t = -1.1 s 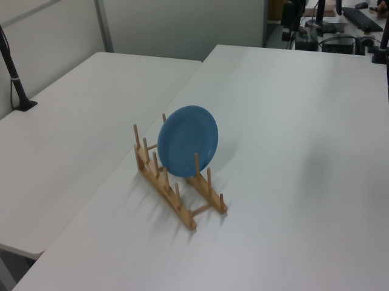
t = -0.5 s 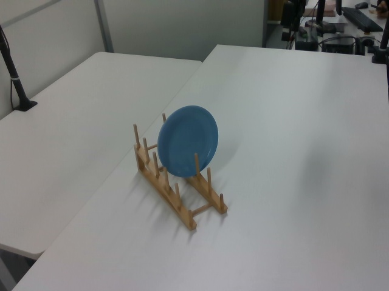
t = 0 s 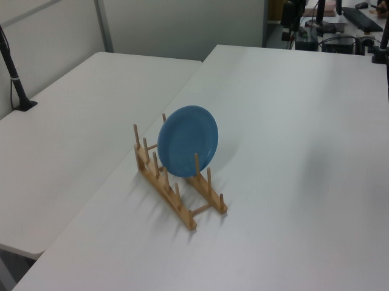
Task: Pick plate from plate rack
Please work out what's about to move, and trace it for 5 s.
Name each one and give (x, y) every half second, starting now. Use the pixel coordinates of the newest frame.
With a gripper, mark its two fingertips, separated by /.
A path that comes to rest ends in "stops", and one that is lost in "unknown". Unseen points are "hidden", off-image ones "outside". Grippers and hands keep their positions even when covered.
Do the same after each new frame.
blue plate: (188, 141) (188, 141) (188, 141) (188, 141) (188, 141) (188, 141) (188, 141) (188, 142) (183, 140) (172, 129) (176, 105)
wooden plate rack: (177, 175) (177, 175) (177, 175) (177, 175) (177, 175) (177, 175) (177, 175) (177, 175) (169, 175) (150, 175) (150, 175)
gripper: (294, 32)/(285, 41) (294, 32)/(286, 42) (289, 36)/(289, 46) (252, 45)/(252, 60) (220, 55)/(212, 73) (205, 78)/(195, 99) (202, 91)/(193, 112) (197, 103)/(191, 117) (194, 109)/(192, 113) (191, 106)/(191, 108) (194, 80)/(192, 82)

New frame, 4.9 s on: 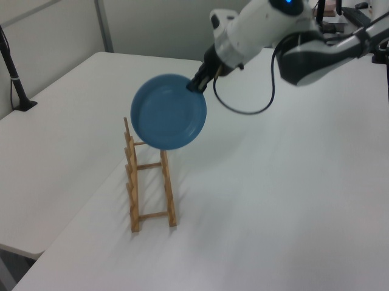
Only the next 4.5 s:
blue plate: (168, 112) (205, 87) (271, 75) (298, 90) (299, 109) (306, 115) (305, 118) stops
gripper: (191, 86)/(190, 88) (225, 64)/(224, 66) (276, 53)/(276, 54) (298, 73)/(299, 74) (300, 93)/(300, 93) (306, 99)/(306, 100) (307, 97)/(308, 102) (305, 66)/(302, 73) (303, 33)/(290, 37) (299, 31)/(286, 38)

